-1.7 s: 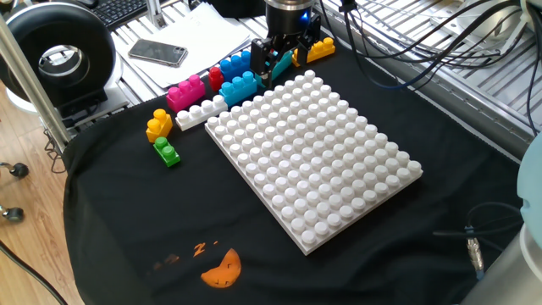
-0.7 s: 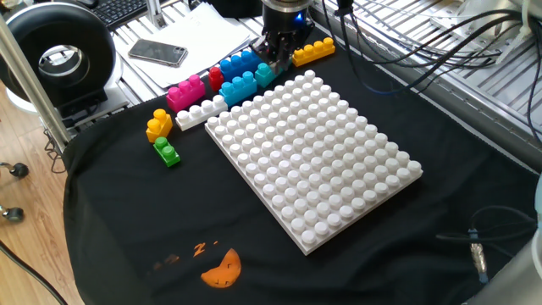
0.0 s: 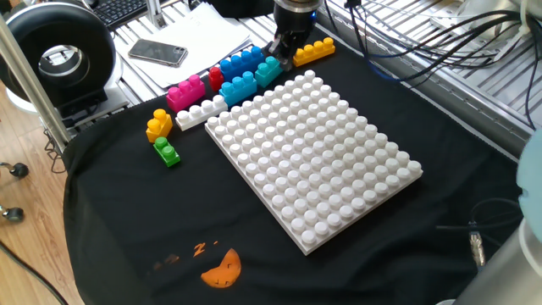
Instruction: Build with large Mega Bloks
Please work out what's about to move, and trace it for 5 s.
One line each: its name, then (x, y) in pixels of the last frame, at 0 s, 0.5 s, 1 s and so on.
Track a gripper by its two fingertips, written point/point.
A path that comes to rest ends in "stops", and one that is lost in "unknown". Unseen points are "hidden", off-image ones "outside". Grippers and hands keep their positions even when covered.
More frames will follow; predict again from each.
gripper: (286, 67)/(287, 66) (291, 63)/(291, 62) (290, 64)/(291, 63) (286, 68)/(300, 56) (296, 60)/(306, 43) (308, 54)/(308, 34) (321, 47)/(311, 26) (313, 48)/(308, 26) (319, 47)/(306, 24) (318, 43)/(300, 22) (318, 47)/(298, 26)

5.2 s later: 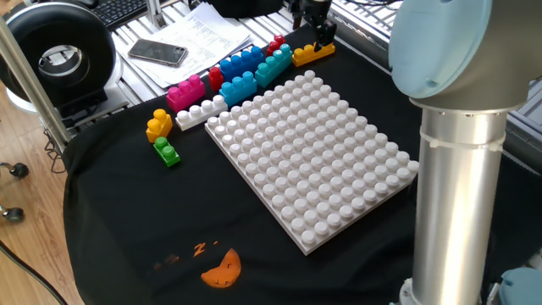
gripper: (317, 50)/(299, 30) (319, 54)/(301, 36) (318, 56)/(302, 39) (318, 59)/(303, 42) (318, 61)/(303, 44) (320, 62)/(306, 45) (321, 72)/(308, 56) (323, 68)/(310, 54) (322, 66)/(313, 55) (321, 62)/(315, 54) (320, 56)/(317, 50)

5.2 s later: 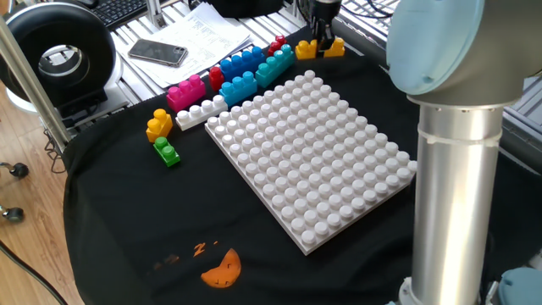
long yellow four-stud block: (320, 49) (320, 46) (317, 48) (311, 54) (312, 65) (317, 73) (320, 76) (324, 80) (326, 82) stops
gripper: (320, 55)/(318, 49) (319, 52)/(319, 47) (314, 50)/(317, 47) (306, 54)/(309, 53) (308, 66)/(311, 65) (314, 73)/(317, 72) (319, 77)/(321, 76) (322, 78)/(324, 78) (324, 80)/(326, 80) (322, 82)/(324, 81) (320, 84)/(322, 83)

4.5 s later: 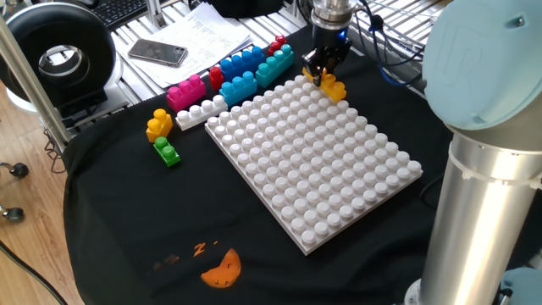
gripper: (323, 82)/(324, 81) (321, 84)/(322, 83) (321, 85)/(322, 84) (316, 86)/(324, 82) (313, 85)/(325, 79) (310, 87)/(326, 78) (312, 85)/(327, 76) (316, 80)/(326, 74) (321, 75)/(327, 71) stops

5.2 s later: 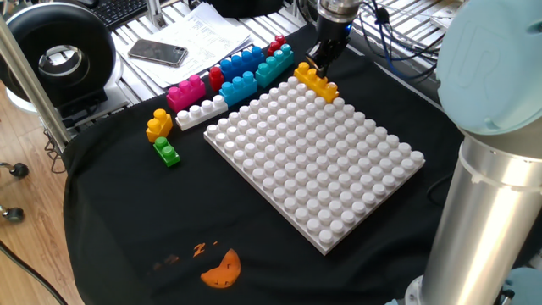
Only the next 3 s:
gripper: (321, 75)/(322, 75) (318, 77)/(319, 77) (317, 80)/(321, 78) (316, 75)/(326, 68) (321, 69)/(325, 66) (320, 63)/(324, 60) (313, 61)/(317, 58)

